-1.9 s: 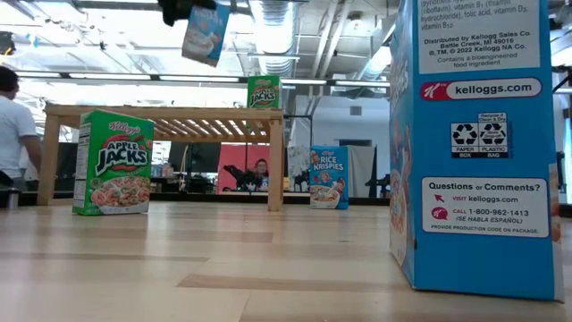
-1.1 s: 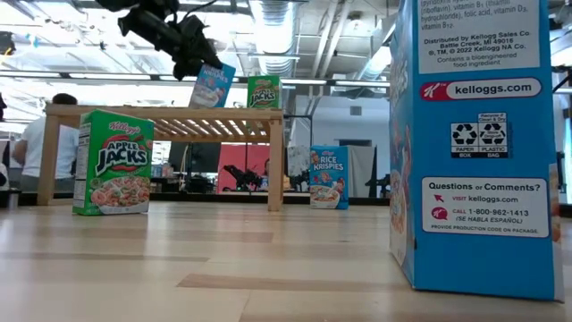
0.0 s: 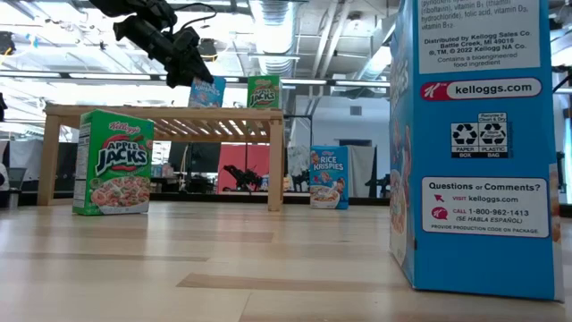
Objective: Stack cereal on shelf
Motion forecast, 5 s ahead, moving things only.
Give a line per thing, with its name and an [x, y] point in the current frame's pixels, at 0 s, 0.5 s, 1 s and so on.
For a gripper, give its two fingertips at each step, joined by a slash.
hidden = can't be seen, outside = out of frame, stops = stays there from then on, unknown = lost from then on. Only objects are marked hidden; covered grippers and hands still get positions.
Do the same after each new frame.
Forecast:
robot's left gripper: [207, 89]/[210, 81] [202, 88]/[208, 79] [194, 59]/[200, 48] [187, 58]/[188, 40] [195, 93]/[204, 81] [200, 106]/[211, 95] [194, 113]/[207, 106] [196, 113]/[208, 104] [195, 78]/[204, 64] [201, 35]/[199, 8] [202, 12]/outside
robot's right gripper: [487, 5]/[488, 27] [487, 5]/[488, 27] [487, 5]/[488, 27] [486, 3]/[486, 25] [486, 3]/[487, 26] [486, 3]/[487, 26] [486, 3]/[487, 26] [486, 3]/[487, 26] [485, 2]/[486, 25] outside/[477, 1] outside

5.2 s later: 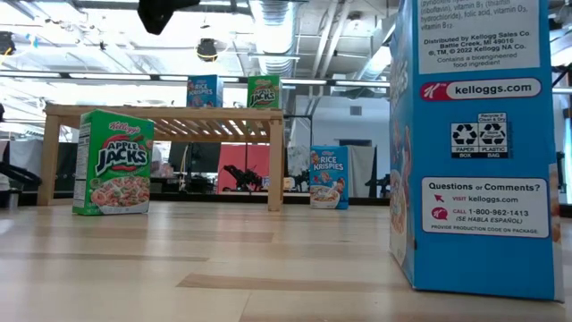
robot's left gripper: [199, 1]/outside [198, 2]/outside [194, 5]/outside [172, 24]/outside [143, 9]/outside outside outside [99, 1]/outside outside [99, 7]/outside [90, 16]/outside
robot's right gripper: outside [481, 13]/[477, 32] [480, 57]/[478, 73] [481, 77]/[479, 89] [487, 81]/[483, 94] [503, 91]/[494, 104] [505, 92]/[496, 106] [497, 86]/[490, 100] stops

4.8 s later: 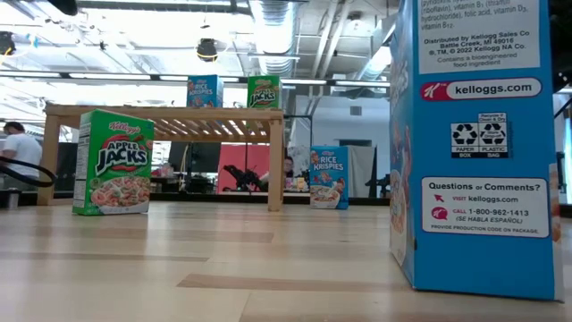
robot's left gripper: [83, 11]/outside [84, 18]/outside [5, 20]/outside outside outside outside outside outside outside outside outside

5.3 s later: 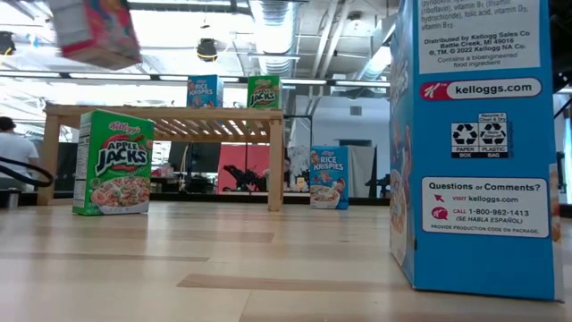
red Froot Loops box: [94, 20] [134, 31] [132, 48] [129, 65] [131, 75] [135, 82] [141, 91] stops
robot's left gripper: outside [128, 6]/outside [132, 26]/[146, 22] [129, 42]/[143, 40] [133, 47]/[147, 46] [136, 60]/[150, 60] [133, 59]/[153, 61] [136, 55]/[158, 53] [161, 54]/[182, 53] [165, 71]/[185, 74] [155, 71]/[174, 75]

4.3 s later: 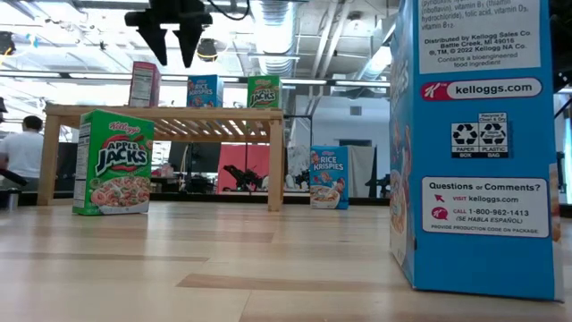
robot's left gripper: [165, 67]/[186, 69] [158, 71]/[178, 75] [146, 70]/[165, 76] [140, 69]/[159, 77] [137, 72]/[155, 79] [137, 74]/[156, 79] [141, 74]/[161, 77] [112, 73]/[134, 76] [129, 76]/[150, 79] [124, 77]/[145, 82] [117, 81]/[138, 88]

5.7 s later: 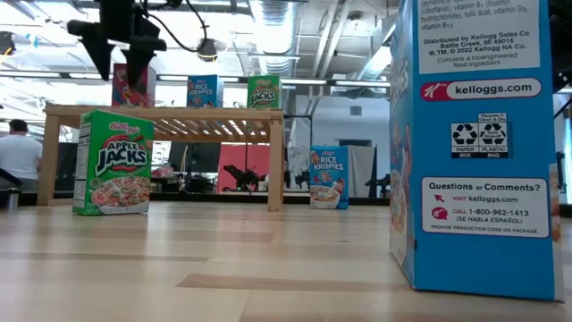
robot's left gripper: [108, 81]/[131, 87] [101, 70]/[128, 74] [112, 71]/[127, 73] [117, 89]/[131, 89] [120, 96]/[133, 97] [127, 100]/[140, 102] [127, 103]/[139, 105] [128, 105]/[140, 107] [124, 103]/[136, 105] [121, 99]/[133, 102] [117, 92]/[130, 93]

